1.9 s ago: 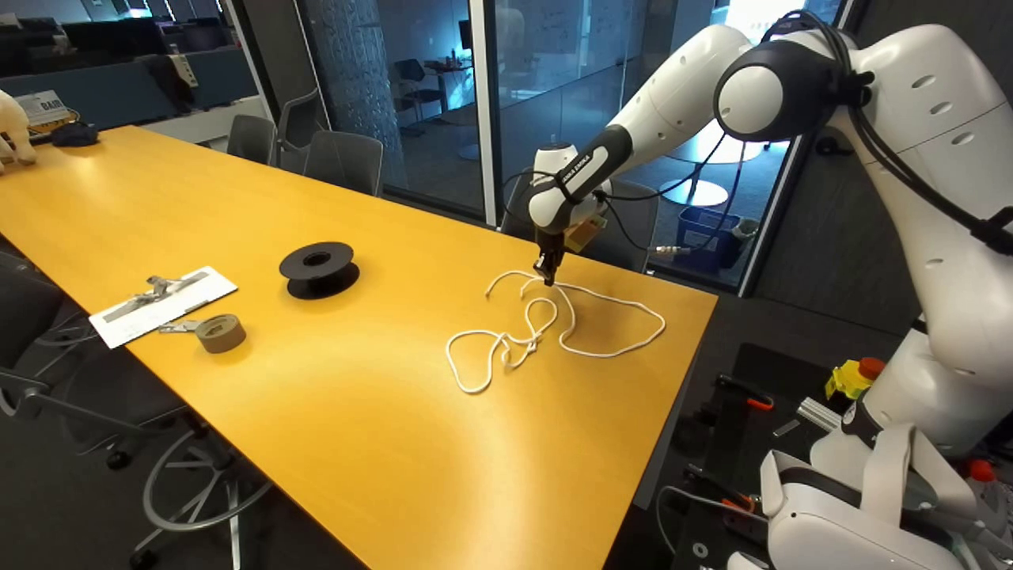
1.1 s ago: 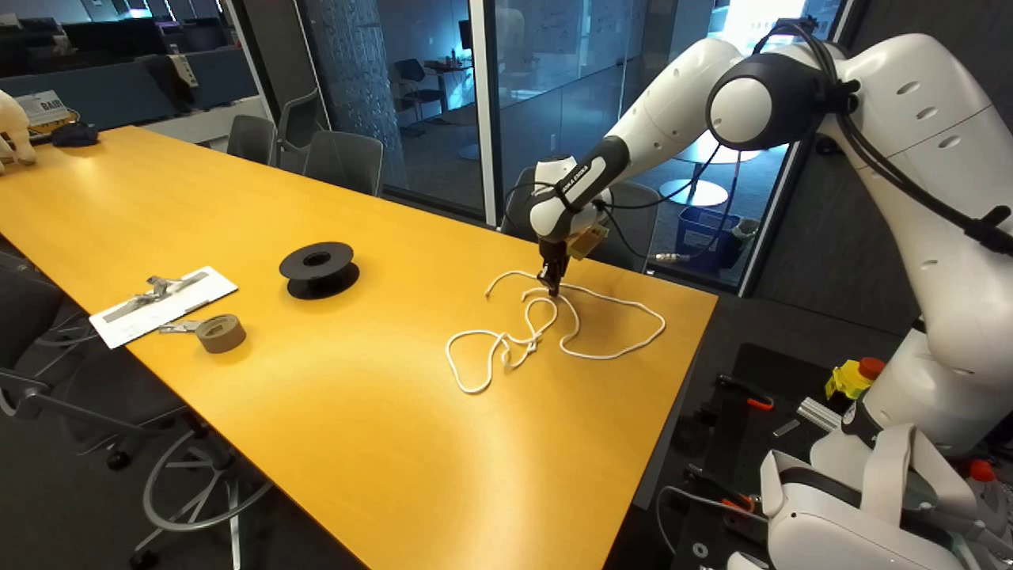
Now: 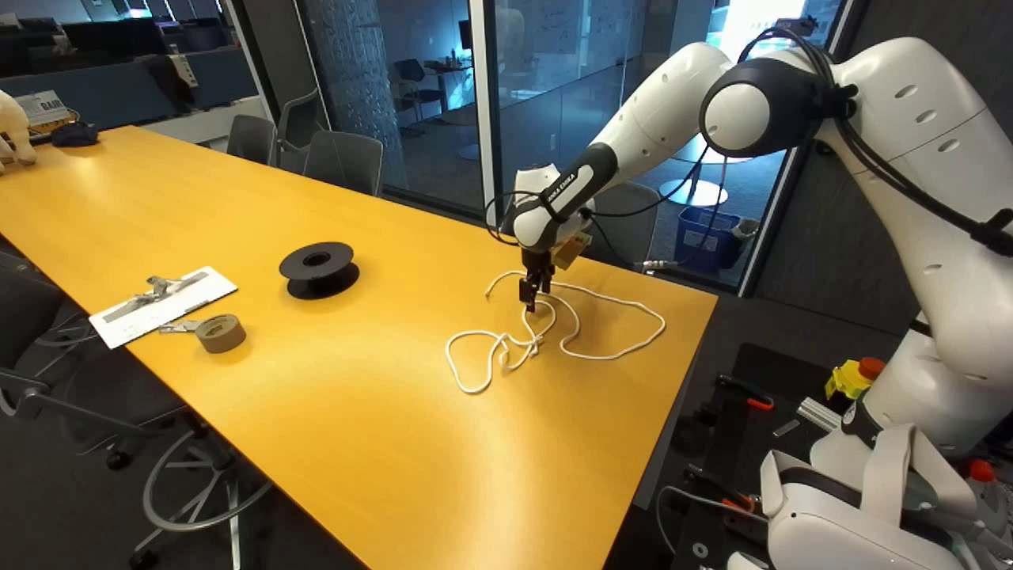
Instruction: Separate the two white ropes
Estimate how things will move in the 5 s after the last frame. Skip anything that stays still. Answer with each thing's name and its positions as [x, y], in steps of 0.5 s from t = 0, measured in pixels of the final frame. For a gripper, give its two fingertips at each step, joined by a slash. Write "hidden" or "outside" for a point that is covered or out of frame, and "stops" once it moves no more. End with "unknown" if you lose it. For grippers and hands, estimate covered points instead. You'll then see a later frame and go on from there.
white rope: [502, 344] [502, 344] [502, 344] [502, 344] [502, 344] [502, 344] [502, 344] [502, 345] [499, 348] [494, 353] [487, 363]
gripper: [546, 293]/[533, 311] [527, 307]/[514, 329] [518, 317]/[508, 340] [520, 320]/[510, 343] [522, 321]/[512, 345] [521, 326]/[514, 344] [519, 331]/[517, 336] [518, 333]/[518, 335] [510, 341]/[510, 342] [496, 346]/[495, 347] [485, 362]/[485, 364]

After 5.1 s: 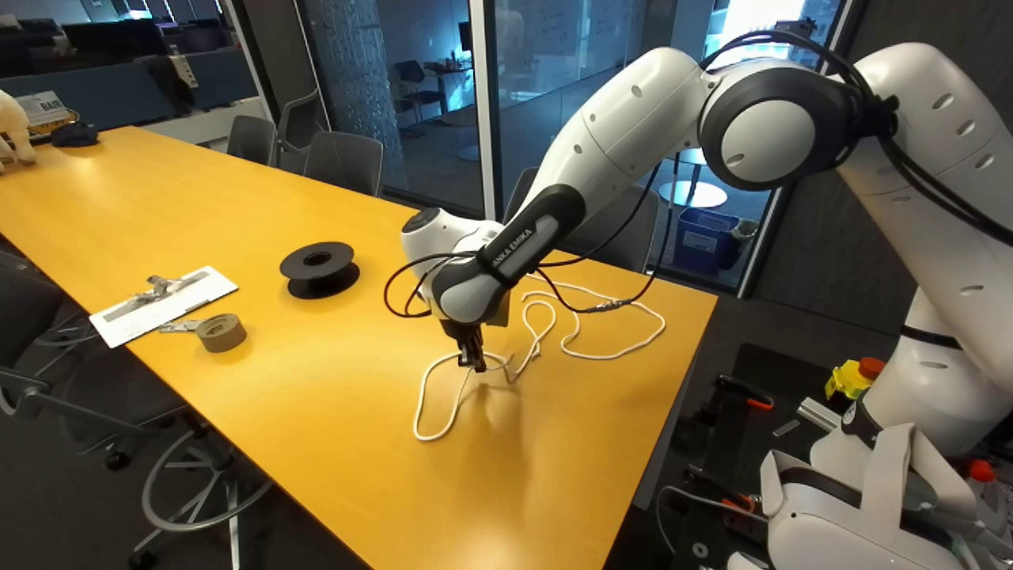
gripper: [482, 368]/[482, 370] [497, 398]/[497, 399] [511, 393]/[511, 394] [518, 371]/[518, 386] [513, 347]/[510, 373] [516, 332]/[505, 358] [530, 320]/[514, 345] [536, 312]/[518, 336] [541, 313]/[521, 334] [540, 321]/[519, 342] [537, 322]/[518, 341]

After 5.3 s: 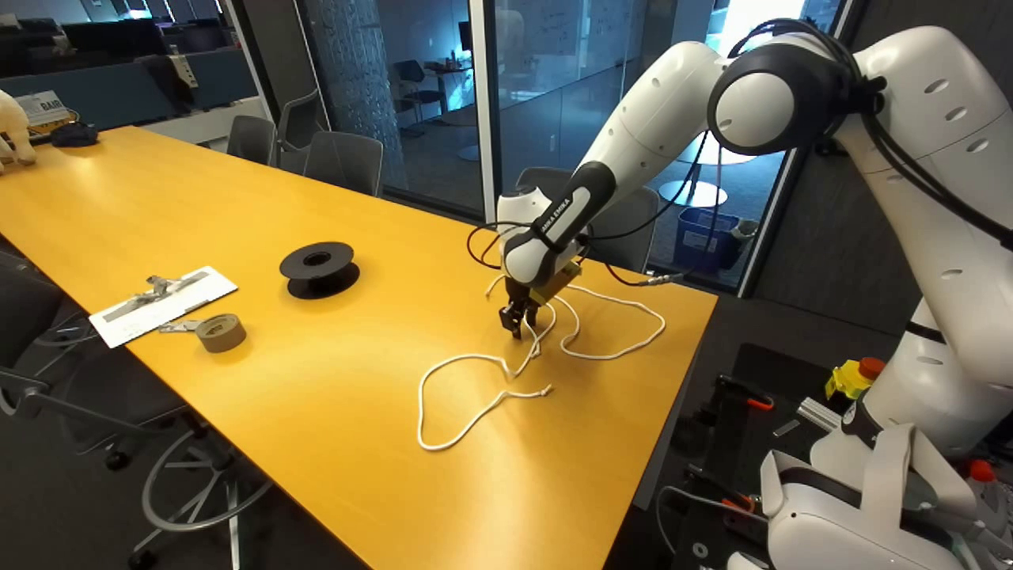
gripper: [531, 325]/[518, 338] [523, 329]/[520, 332] [513, 324]/[511, 326] [504, 312]/[502, 314] [515, 315]/[505, 324] [528, 322]/[509, 340] [528, 322]/[509, 341] [526, 323]/[508, 342] [524, 325]/[506, 345] [521, 328]/[510, 340] [515, 332]/[514, 333]

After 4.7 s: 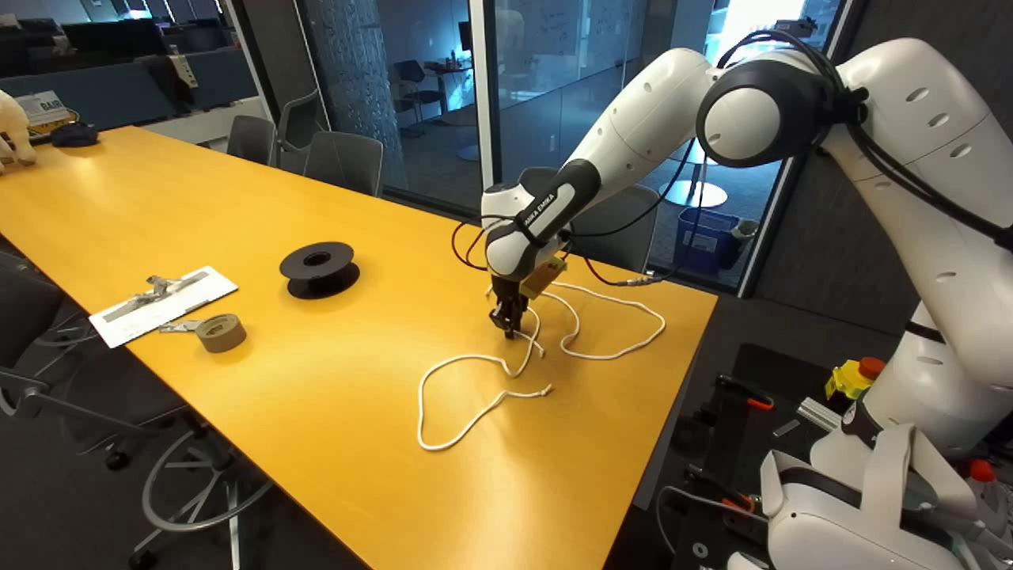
gripper: [517, 331]/[510, 338] [514, 332]/[513, 334] [503, 328]/[502, 330] [486, 318]/[484, 319] [468, 306]/[467, 308] [468, 314]/[466, 316] [459, 332]/[458, 334] [454, 334]/[453, 335] [468, 333]/[460, 343] [477, 326]/[463, 350] [519, 296]/[507, 319]

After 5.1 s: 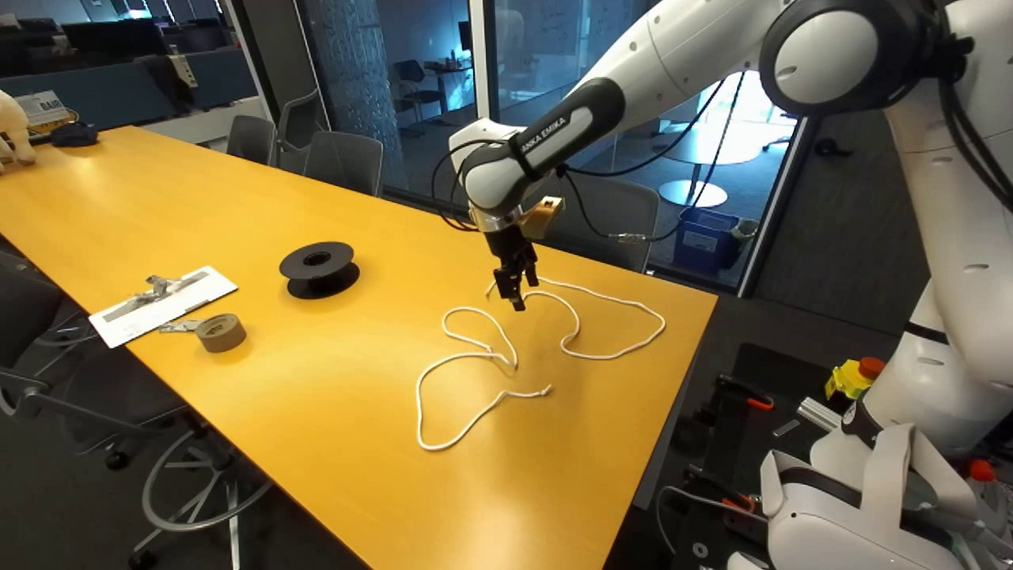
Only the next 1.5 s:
gripper: [534, 286]/[522, 309] [579, 257]/[567, 280] [623, 251]/[612, 275] [641, 247]/[628, 269]

